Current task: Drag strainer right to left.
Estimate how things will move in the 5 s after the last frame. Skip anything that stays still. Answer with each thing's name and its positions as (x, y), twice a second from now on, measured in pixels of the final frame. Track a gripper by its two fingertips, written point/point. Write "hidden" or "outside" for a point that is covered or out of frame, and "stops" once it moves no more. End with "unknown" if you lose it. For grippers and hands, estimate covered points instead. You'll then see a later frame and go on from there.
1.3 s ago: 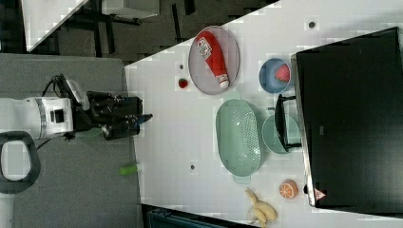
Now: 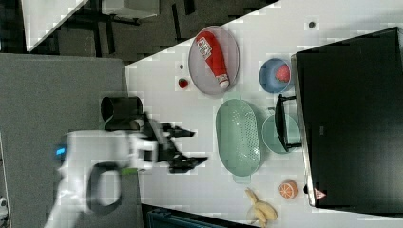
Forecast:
green oval strainer: (239, 137) (239, 137) (238, 137) (233, 136) (225, 137) (212, 139) (202, 138) (192, 136) (181, 134) (171, 134) (167, 138)
black robot gripper: (195, 134)/(208, 158) (216, 123)/(226, 148) (233, 117)/(240, 142) (234, 123)/(239, 148) (226, 128)/(230, 152) (209, 131)/(214, 154) (198, 130)/(202, 153) (188, 127)/(191, 148) (177, 125)/(180, 146) (167, 124)/(169, 144) (158, 130)/(160, 150)

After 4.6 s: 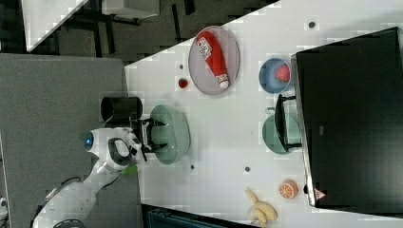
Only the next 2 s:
green oval strainer: (170, 134) (166, 138) (163, 142) stops
black robot gripper: (166, 124)/(167, 144) (156, 131)/(159, 151) (147, 136)/(150, 156) (136, 122)/(147, 151) (127, 111)/(144, 146)

